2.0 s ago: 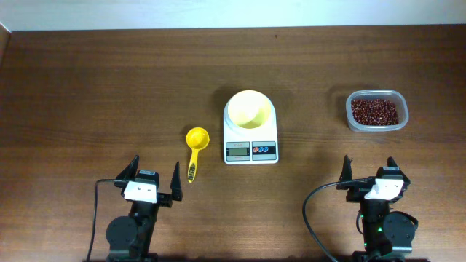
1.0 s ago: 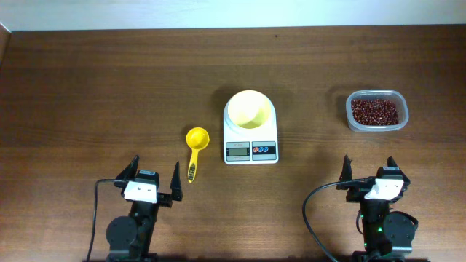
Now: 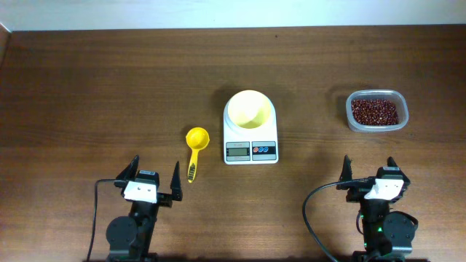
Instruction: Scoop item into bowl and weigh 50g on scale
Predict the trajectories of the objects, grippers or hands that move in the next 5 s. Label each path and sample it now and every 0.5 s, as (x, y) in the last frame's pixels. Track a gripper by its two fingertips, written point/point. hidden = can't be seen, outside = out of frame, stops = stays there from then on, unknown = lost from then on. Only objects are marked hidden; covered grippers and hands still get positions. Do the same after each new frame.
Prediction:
robot's left gripper: (139, 157)/(177, 162) (139, 157)/(177, 162) (139, 157)/(177, 162) (139, 157)/(177, 162) (128, 146)/(170, 152) (126, 77)/(167, 81) (143, 96)/(179, 97) (152, 112)/(186, 114) (169, 133)/(200, 138) (171, 134)/(202, 139) (173, 139)/(203, 144)

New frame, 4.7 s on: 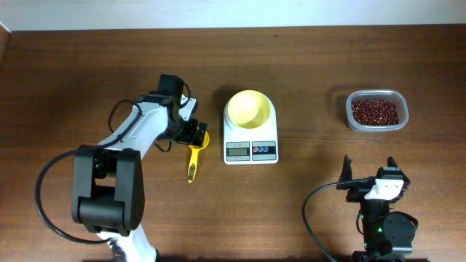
yellow measuring scoop: (196, 149) (196, 149) (194, 148) (191, 136) (189, 123) (191, 112) (193, 105) (195, 98) (197, 93) (207, 89) (228, 89)
robot's left gripper: (173, 137)/(203, 142) (173, 139)/(202, 143) (185, 141)/(190, 142) (188, 140)/(188, 140) (186, 114)/(186, 114) (181, 99)/(181, 99) (181, 98)/(181, 98) (181, 98)/(181, 98) (181, 96)/(181, 95) (195, 96)/(195, 96) (217, 100)/(217, 99)
robot's right gripper: (348, 156)/(388, 158) (348, 156)/(388, 158) (348, 156)/(388, 158) (348, 156)/(388, 158) (348, 156)/(388, 158) (348, 156)/(388, 158) (348, 156)/(388, 158) (349, 154)/(390, 156) (359, 148)/(398, 154) (308, 90)/(328, 90) (240, 108)/(254, 113)

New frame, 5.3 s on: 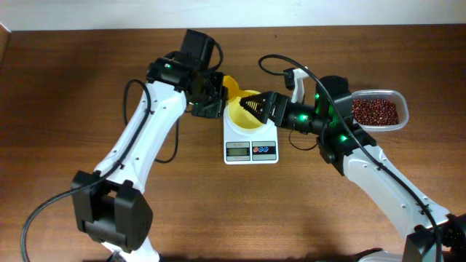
yellow measuring scoop: (238, 92) (249, 96) (250, 97) (251, 97) (261, 91) (299, 79) (327, 75) (343, 74) (343, 83) stops
robot's left gripper: (227, 103)/(227, 103) (236, 107)/(236, 107) (237, 108)/(237, 108) (237, 120)/(242, 98) (231, 121)/(241, 84) (212, 109)/(236, 79) (211, 97)/(211, 97) (249, 139)/(249, 139) (255, 144)/(255, 144) (271, 151)/(271, 151) (257, 142)/(257, 142)
robot's right gripper: (242, 101)/(258, 107) (249, 100)/(256, 103) (252, 100)/(255, 101) (255, 100)/(255, 100) (260, 97)/(260, 97) (292, 89)/(292, 89) (338, 73)/(338, 73) (339, 81)/(339, 81) (338, 89)/(339, 89) stops

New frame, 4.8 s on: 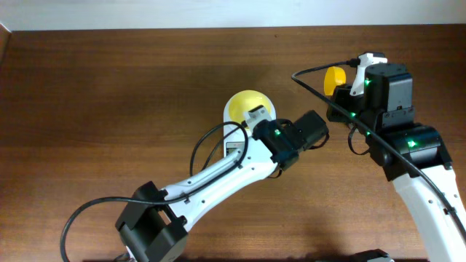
robot's left gripper: (265, 147)/(265, 147) (256, 146)/(256, 146) (257, 144)/(257, 144) (256, 146)/(256, 146) stops

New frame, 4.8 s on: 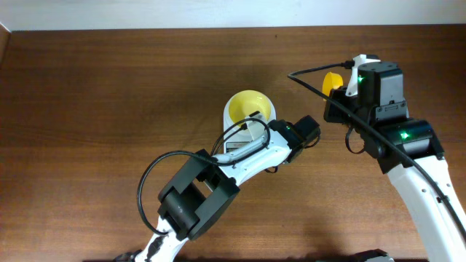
yellow measuring scoop: (341, 90) (342, 90) (343, 90) (348, 89) (361, 87) (360, 91) (356, 94) stops
robot's left gripper: (255, 148)/(255, 148) (253, 148)/(253, 148) (248, 148)/(248, 148) (191, 107)/(191, 107) (142, 69)/(142, 69) (204, 113)/(204, 113) (189, 111)/(212, 138) (192, 109)/(215, 137) (190, 120)/(219, 147) (189, 128)/(219, 153) (207, 138)/(233, 165)
robot's right gripper: (336, 94)/(336, 94) (336, 94)/(336, 94) (338, 94)/(338, 94) (338, 94)/(338, 94) (351, 92)/(351, 92) (356, 96)/(356, 96) (351, 98)/(351, 98) stops

